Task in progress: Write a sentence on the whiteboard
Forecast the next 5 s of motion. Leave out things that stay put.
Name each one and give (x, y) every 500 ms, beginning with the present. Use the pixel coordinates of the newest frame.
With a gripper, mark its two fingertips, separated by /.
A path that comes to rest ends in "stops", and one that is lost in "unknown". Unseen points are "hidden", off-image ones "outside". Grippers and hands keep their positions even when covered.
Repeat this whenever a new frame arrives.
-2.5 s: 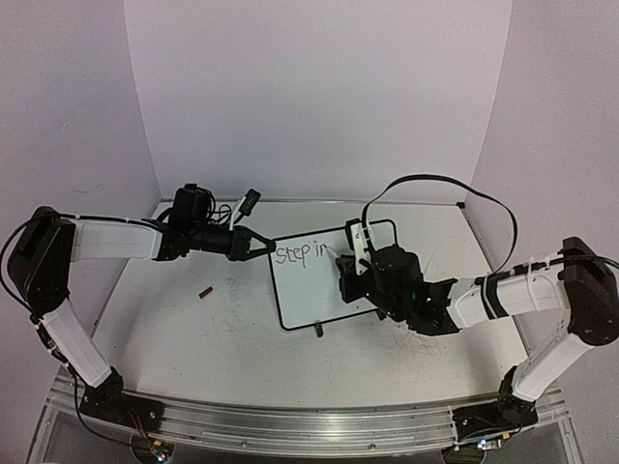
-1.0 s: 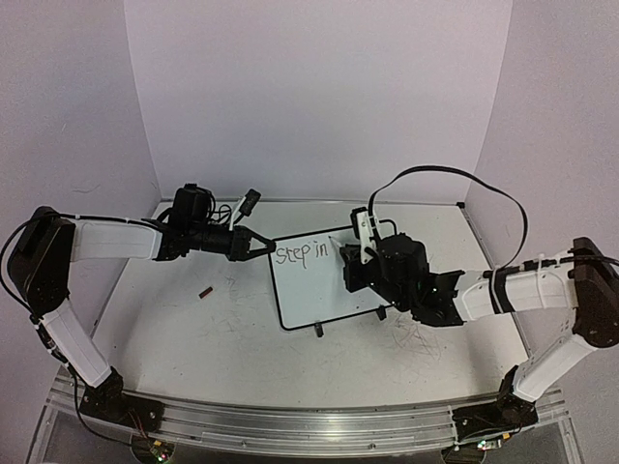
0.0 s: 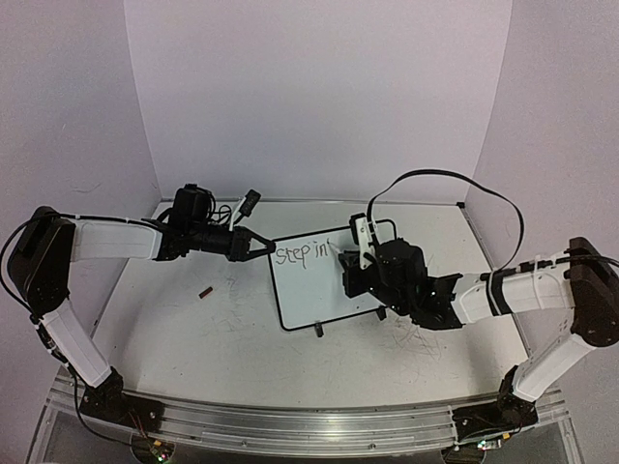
white marker pen: (339, 253) (343, 262) (345, 262) (340, 256) (343, 253) (347, 251) (348, 254) (347, 256) (347, 257) (350, 262) (353, 261)
robot's right gripper: (342, 256)/(345, 255) (345, 266)/(347, 265) (350, 266)/(352, 265) (343, 257)/(345, 256) (340, 259)/(343, 258) (347, 254)/(350, 253) (350, 256)/(353, 255) (350, 259)/(353, 258) (350, 260)/(352, 259) (353, 265)/(355, 264) (356, 264)/(358, 263)

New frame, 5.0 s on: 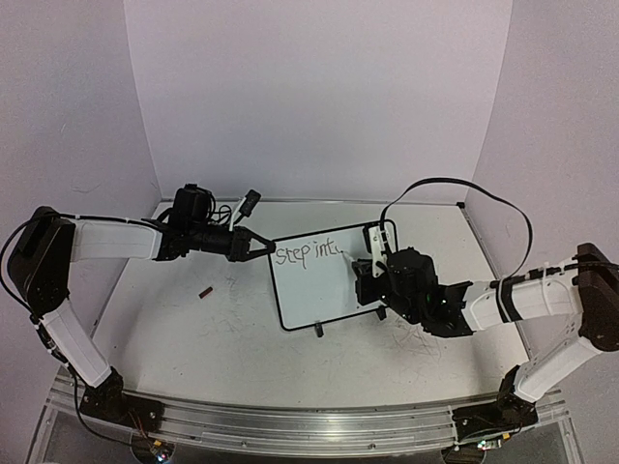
white marker pen: (353, 261) (351, 255) (349, 254) (356, 242) (364, 230) (362, 241) (361, 245) stops
robot's right gripper: (356, 264)/(358, 263) (354, 258)/(356, 257) (351, 258)/(353, 258) (350, 259)/(353, 258) (367, 227)/(370, 227) (364, 245)/(366, 244) (370, 243)/(372, 242) (369, 247)/(372, 246) (362, 246)/(364, 245) stops

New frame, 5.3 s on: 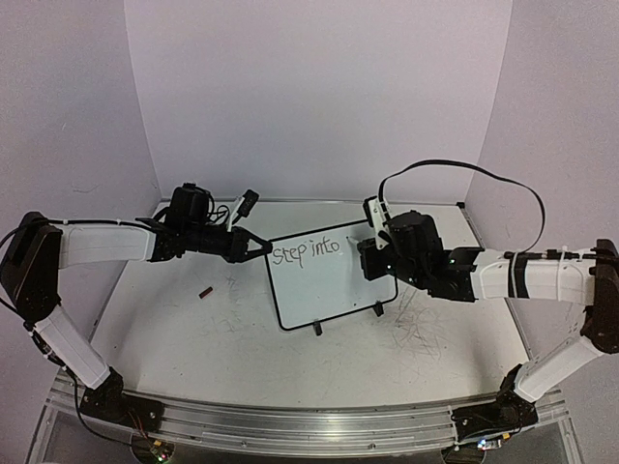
white marker pen: (358, 245) (361, 244) (364, 244) (366, 246) (367, 248) (368, 257) (365, 258) (366, 249) (373, 242) stops
robot's right gripper: (360, 246)/(363, 245) (364, 254)/(367, 253) (367, 248)/(370, 247) (366, 242)/(369, 242) (369, 251)/(372, 250) (370, 258)/(373, 258) (366, 263)/(369, 262) (372, 246)/(375, 246) stops

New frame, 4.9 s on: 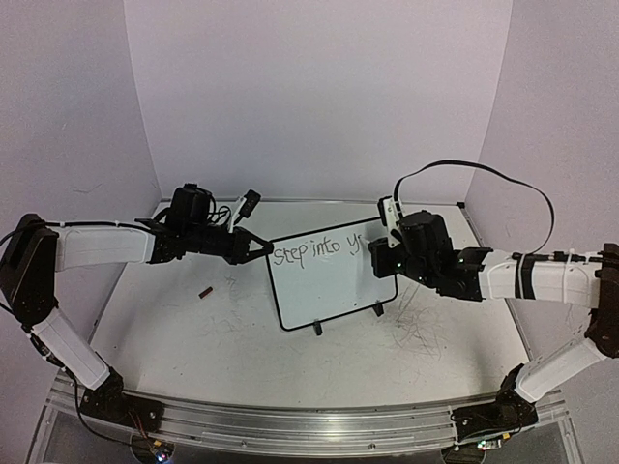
white marker pen: (369, 244) (370, 245) (371, 245) (373, 243) (376, 240) (380, 237) (379, 240) (377, 239) (378, 244) (380, 244) (381, 238)
robot's right gripper: (371, 246)/(374, 245) (372, 246)/(375, 246) (375, 246)/(378, 246) (376, 245)/(378, 244) (373, 246)/(376, 245) (382, 239)/(385, 238) (380, 242)/(383, 242) (379, 241)/(381, 240) (380, 246)/(382, 246) (382, 245)/(385, 245) (382, 238)/(385, 237)

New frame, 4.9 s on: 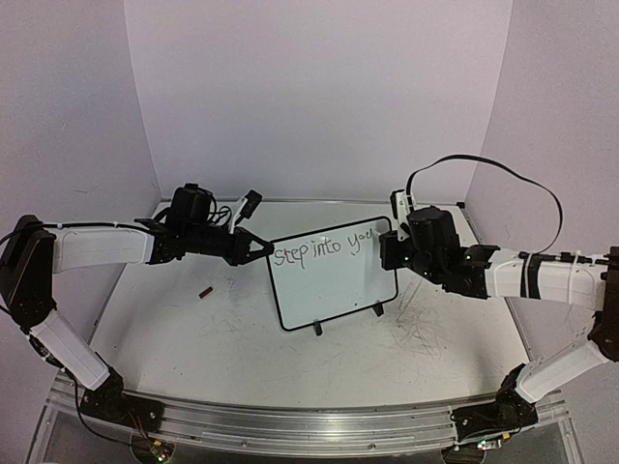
white marker pen: (380, 236) (382, 244) (386, 243) (385, 237) (384, 237) (385, 242) (385, 241) (387, 239) (393, 244) (360, 278) (326, 296)
robot's right gripper: (382, 238)/(385, 238) (383, 244)/(386, 244) (388, 245)/(390, 245) (387, 236)/(390, 236) (386, 238)/(389, 238) (387, 245)/(390, 245) (387, 242)/(390, 242) (389, 238)/(392, 238) (404, 235)/(407, 234) (356, 283)/(358, 282) (324, 303)/(327, 302)

